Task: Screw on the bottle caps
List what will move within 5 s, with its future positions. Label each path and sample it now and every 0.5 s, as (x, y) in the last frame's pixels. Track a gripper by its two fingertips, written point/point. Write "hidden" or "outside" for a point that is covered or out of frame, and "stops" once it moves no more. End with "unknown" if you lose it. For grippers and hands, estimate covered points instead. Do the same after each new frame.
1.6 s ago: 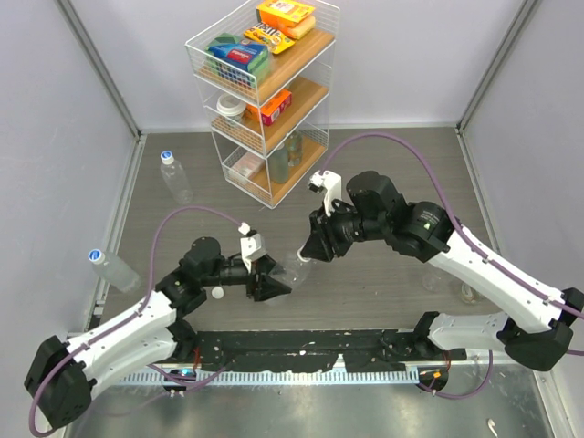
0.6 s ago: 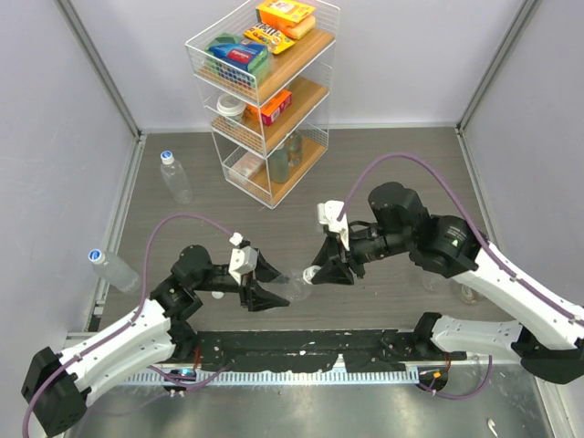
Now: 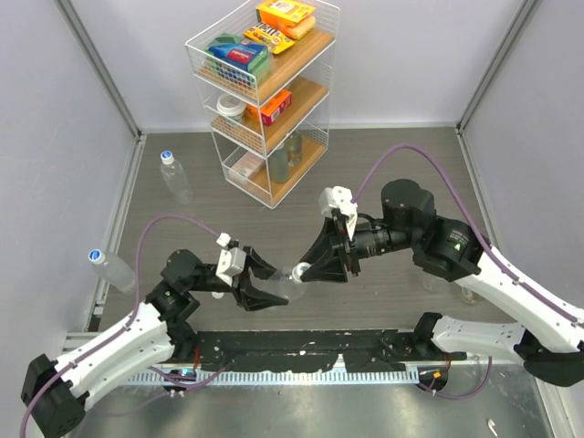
clear plastic bottle: (286, 285) (287, 273) (287, 264) (285, 261) (275, 247) (265, 254) (258, 259) stops
white bottle cap: (302, 271) (301, 253) (300, 239) (301, 238) (304, 240) (312, 262) (318, 278) (320, 279) (321, 280) hidden hidden
robot's left gripper: (289, 278)/(287, 298) (284, 270)/(285, 290) (290, 257)/(294, 273) (289, 255)/(292, 272) (270, 243)/(279, 255) (256, 255)/(264, 269) stops
robot's right gripper: (301, 277)/(300, 264) (295, 263)/(297, 254) (304, 230)/(307, 228) (302, 232)/(304, 231) (313, 230)/(316, 228) (319, 269)/(323, 269) (320, 274)/(323, 274) (328, 273)/(342, 274) (315, 275)/(338, 264) (313, 283)/(329, 273) (318, 282)/(330, 275)

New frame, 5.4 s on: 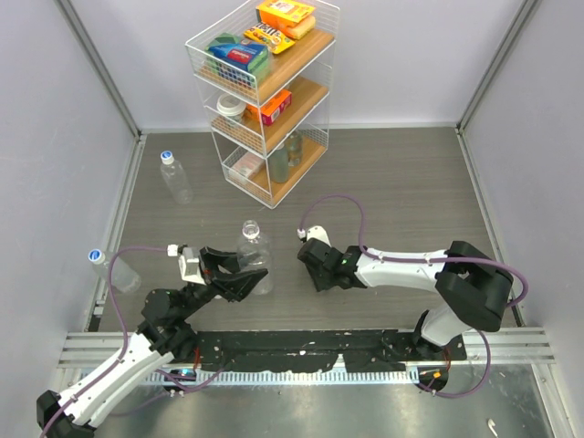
clear plastic bottle: (255, 259) (265, 265) (282, 279) (284, 281) (286, 283) (287, 284) (286, 293) (285, 301) (284, 305) stops
white bottle cap: hidden hidden (321, 256) (316, 263) (312, 267) (308, 269) (309, 274) (312, 281) (312, 284) (313, 288) (307, 287)
robot's left gripper: (259, 253)/(266, 267) (267, 260)/(273, 274) (283, 273)/(286, 290) (287, 277)/(288, 296) (287, 278)/(288, 297) (288, 280)/(288, 298) (289, 288)/(287, 306) (291, 298)/(286, 314) (289, 298)/(285, 314) (289, 307)/(284, 321) (287, 302)/(283, 318)
robot's right gripper: (319, 282)/(328, 277) (313, 267)/(322, 261) (318, 261)/(324, 251) (312, 274)/(316, 263) (308, 274)/(311, 263) (309, 272)/(312, 261) (310, 279)/(311, 267) (312, 286)/(311, 272) (311, 287)/(309, 274) (315, 296)/(312, 283) (307, 291)/(308, 279)

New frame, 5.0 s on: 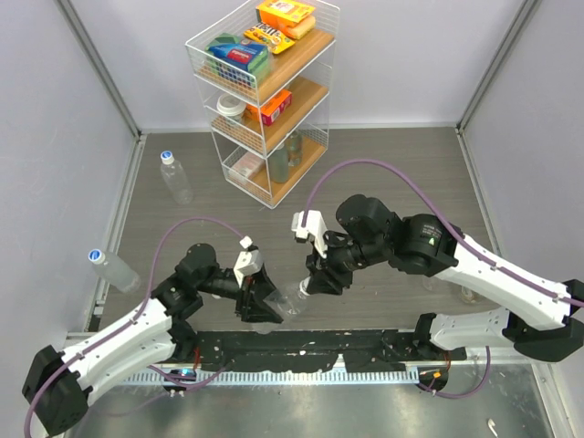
clear plastic bottle: (281, 307) (279, 295) (280, 286) (282, 271) (285, 278) (288, 283) (290, 285) (290, 286) (290, 287) (287, 277) (283, 268)
white bottle cap: (307, 287) (297, 273) (299, 262) hidden (302, 263) (304, 266) (308, 273) (308, 274) (308, 275) (306, 262) (302, 249)
robot's left gripper: (286, 302)/(283, 318) (284, 290)/(284, 306) (281, 280)/(284, 296) (288, 256)/(292, 274) (290, 267)/(292, 285) (295, 282)/(292, 300) (296, 284)/(292, 302) (296, 285)/(291, 304) (296, 285)/(292, 304) (289, 274)/(289, 293) (283, 262)/(286, 280)
robot's right gripper: (306, 291)/(308, 279) (293, 271)/(300, 265) (295, 260)/(306, 254) (296, 270)/(319, 247) (320, 276)/(331, 238) (320, 286)/(320, 245) (312, 290)/(309, 258) (312, 288)/(309, 262) (310, 282)/(308, 268) (307, 269)/(309, 257) (298, 253)/(306, 244)

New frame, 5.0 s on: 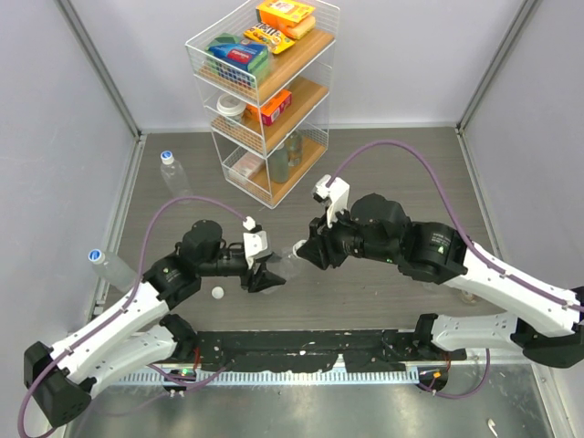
clear plastic bottle: (283, 267) (287, 269) (291, 270) (289, 275) (287, 278) (287, 278) (286, 277) (284, 273) (278, 247) (276, 235) (284, 247)
white bottle cap: (301, 248) (304, 250) (306, 251) (308, 262) (309, 268) (309, 268) (308, 266) (306, 262) (297, 231) (296, 218) (296, 222)
robot's left gripper: (283, 262)/(286, 280) (284, 258)/(287, 275) (289, 265)/(291, 282) (293, 274)/(290, 292) (293, 277)/(289, 295) (294, 275)/(290, 293) (294, 275)/(290, 293) (291, 270)/(289, 288) (276, 244)/(282, 261) (276, 226)/(285, 243) (285, 243)/(292, 259)
robot's right gripper: (298, 253)/(306, 244) (290, 261)/(311, 240) (316, 287)/(324, 250) (331, 288)/(331, 247) (319, 283)/(317, 251) (316, 284)/(313, 257) (314, 279)/(312, 260) (310, 269)/(310, 256) (299, 239)/(305, 231) (288, 239)/(289, 239) (304, 238)/(307, 235)

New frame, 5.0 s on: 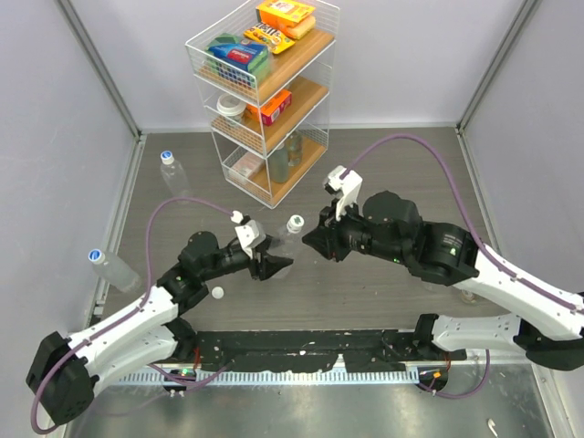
clear plastic bottle: (284, 247) (288, 253) (292, 257) (290, 253) (289, 250) (289, 261) (289, 272) (289, 284) (289, 286) (289, 285) (290, 267)
white bottle cap: (296, 223) (295, 225) (298, 229) (295, 224) (295, 219) (297, 232) (299, 247) (301, 262) (301, 264) (301, 262) (303, 241)
robot's left gripper: (285, 244)/(292, 259) (293, 251)/(297, 267) (295, 254)/(299, 270) (294, 250)/(299, 265) (293, 247)/(298, 261) (298, 277)/(296, 294) (298, 283)/(294, 300) (299, 283)/(294, 300) (299, 283)/(294, 301) (299, 283)/(295, 300) (293, 262)/(295, 279)
robot's right gripper: (304, 238)/(307, 234) (313, 221)/(318, 219) (302, 216)/(307, 213) (303, 219)/(307, 217) (303, 243)/(307, 237) (304, 257)/(318, 227) (301, 275)/(306, 246) (299, 274)/(303, 252) (299, 272)/(303, 251) (299, 267)/(302, 254) (299, 241)/(306, 232)

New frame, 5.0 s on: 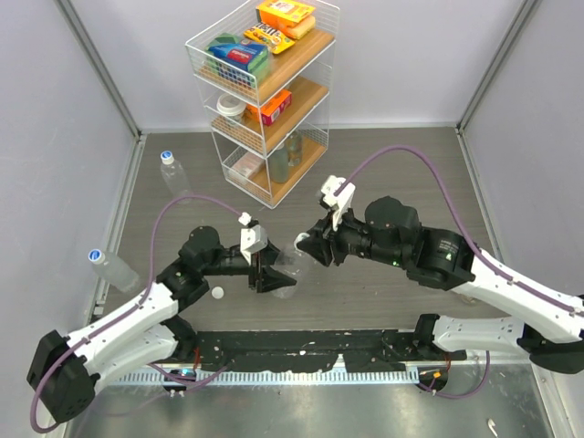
clear plastic bottle: (290, 267) (284, 257) (294, 248) (296, 255) (298, 262) (302, 276) (304, 286) (304, 291) (302, 292) (299, 290) (295, 286)
white bottle cap: (303, 241) (299, 234) hidden hidden (306, 234) (315, 250) (320, 268) (320, 271) (317, 270) stops
robot's left gripper: (295, 264)/(296, 281) (284, 254)/(292, 269) (291, 248)/(302, 262) (308, 245)/(318, 260) (291, 260)/(300, 274) (303, 273)/(307, 290) (305, 284)/(306, 303) (305, 287)/(306, 305) (302, 286)/(303, 305) (302, 286)/(303, 305) (297, 270)/(301, 288)
robot's right gripper: (299, 243)/(306, 233) (298, 230)/(309, 226) (314, 219)/(325, 221) (310, 211)/(334, 215) (318, 231)/(346, 208) (328, 289)/(321, 245) (327, 290)/(316, 255) (324, 285)/(315, 255) (323, 284)/(315, 259) (319, 277)/(314, 265) (314, 263)/(313, 251)

